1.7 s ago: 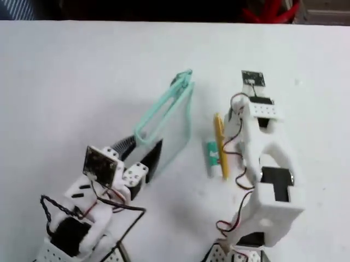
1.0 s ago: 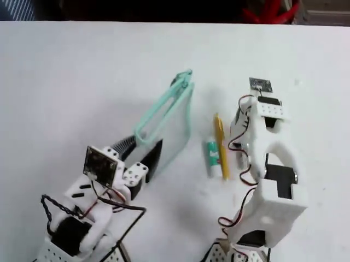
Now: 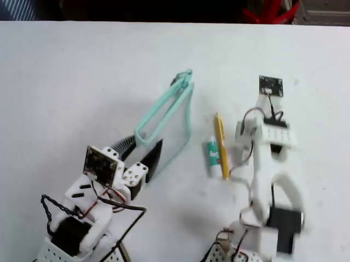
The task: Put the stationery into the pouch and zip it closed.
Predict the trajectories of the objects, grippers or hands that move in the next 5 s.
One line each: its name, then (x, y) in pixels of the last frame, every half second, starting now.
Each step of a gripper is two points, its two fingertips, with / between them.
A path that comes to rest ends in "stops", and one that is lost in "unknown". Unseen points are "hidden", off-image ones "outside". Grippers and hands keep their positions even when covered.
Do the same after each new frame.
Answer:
white and pale blue eraser: (246, 152) (249, 143) (235, 119) (188, 81) (155, 82) (156, 93) (161, 111) hidden hidden hidden hidden
right gripper: (240, 142)/(252, 143) (243, 131)/(255, 133) (227, 109)/(240, 109) (175, 74)/(191, 66) (141, 72)/(155, 65) (143, 86)/(156, 78) (149, 102)/(161, 95) (152, 110)/(168, 101) (193, 93)/(215, 86) (215, 104)/(239, 99) (207, 141)/(230, 135)

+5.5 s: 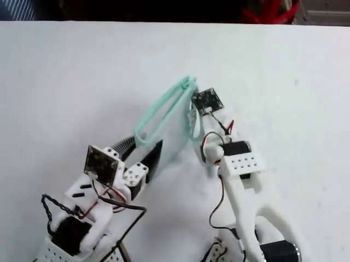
green and white glue stick: (214, 157) (213, 157) (217, 155) (224, 148) (223, 127) (197, 88) (158, 79) (158, 87) (158, 93) (151, 94) (143, 92)
right gripper: (203, 153)/(224, 147) (205, 154)/(218, 151) (210, 150)/(223, 147) (218, 144)/(231, 142) (219, 126)/(231, 122) (190, 88)/(204, 79) (149, 79)/(162, 69) (151, 87)/(164, 77) (153, 96)/(165, 87) (146, 96)/(157, 87) (149, 104)/(154, 99)

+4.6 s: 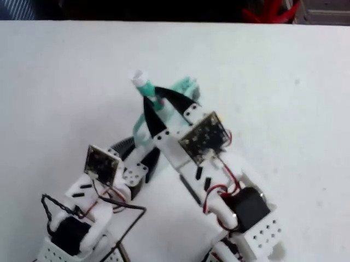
translucent pouch with mint trim: (166, 127) (162, 123) (162, 124) (161, 123) (161, 123) (161, 123) (152, 122) (152, 122) (155, 123) (157, 124) (161, 123)
green and white glue stick: (149, 94) (141, 92) (142, 94) hidden hidden hidden hidden hidden hidden hidden hidden
yellow pen: (221, 146) (221, 146) (221, 146) hidden hidden hidden (221, 146) (221, 146) (221, 146) (221, 146) (224, 134)
left gripper: (143, 135)/(162, 140) (138, 133)/(159, 137) (138, 133)/(160, 137) (138, 133)/(160, 137) (138, 133)/(160, 137) (138, 133)/(160, 137) (130, 131)/(151, 133) (130, 131)/(151, 133) (133, 132)/(154, 135) (136, 133)/(156, 137) (139, 135)/(159, 140)
right gripper: (144, 96)/(155, 87) (150, 106)/(154, 102) (159, 105)/(164, 102) (111, 64)/(116, 61) (129, 63)/(135, 60) (156, 72)/(162, 69) (208, 88)/(215, 83) (218, 102)/(228, 98) (215, 115)/(230, 112) (213, 128)/(231, 126) (217, 116)/(233, 115)

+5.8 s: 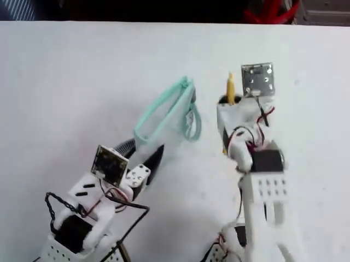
translucent pouch with mint trim: (166, 121) (165, 123) (165, 124) (165, 124) (165, 124) (165, 126) (164, 127) (164, 127) (164, 127) (163, 126) (184, 137)
yellow pen: (228, 114) (177, 73) (148, 55) (148, 74) (159, 98) (166, 109) (159, 111) (161, 111) hidden hidden hidden
left gripper: (144, 138)/(164, 144) (144, 138)/(163, 144) (143, 138)/(163, 144) (144, 138)/(164, 144) (144, 138)/(164, 144) (144, 139)/(165, 144) (143, 139)/(164, 144) (143, 139)/(164, 144) (143, 139)/(165, 144) (141, 139)/(161, 142) (162, 147)/(172, 147)
right gripper: (224, 96)/(236, 97) (168, 63)/(182, 57) (136, 46)/(150, 37) (136, 65)/(149, 57) (149, 90)/(161, 83) (157, 101)/(168, 95) (148, 104)/(159, 95) (150, 104)/(162, 96) (162, 94)/(188, 77) (209, 81)/(242, 70) (229, 104)/(257, 99)

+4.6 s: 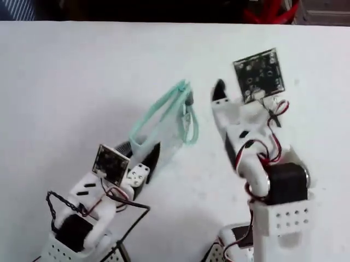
translucent pouch with mint trim: (163, 126) (189, 140) (193, 143) (193, 142) (186, 141) (181, 142) (180, 146) (178, 149) (177, 150) (175, 147) (174, 147)
left gripper: (141, 139)/(160, 142) (167, 149)/(175, 148) (170, 151)/(177, 156) (170, 152)/(178, 156) (159, 149)/(175, 156) (156, 151)/(183, 162) (163, 152)/(183, 161) (168, 150)/(176, 154) (168, 151)/(177, 155) (165, 149)/(174, 153) (164, 148)/(172, 154)
right gripper: (220, 79)/(254, 70) (231, 110)/(258, 106) (231, 125)/(250, 122) (223, 124)/(241, 116) (218, 122)/(230, 115) (214, 121)/(225, 117) (212, 120)/(224, 117) (206, 118)/(215, 114) (180, 141)/(185, 135) (170, 167)/(174, 157) (223, 118)/(245, 101)

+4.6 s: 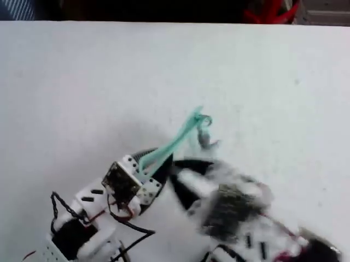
right gripper: (170, 172)/(173, 161) (236, 104)/(264, 86) (222, 116)/(253, 102) (186, 107)/(226, 98) (192, 114)/(219, 108) (187, 122)/(204, 118) (176, 131)/(184, 127) (160, 145)/(166, 140) (154, 151)/(163, 144) (185, 122)/(206, 113) (188, 127)/(202, 120)

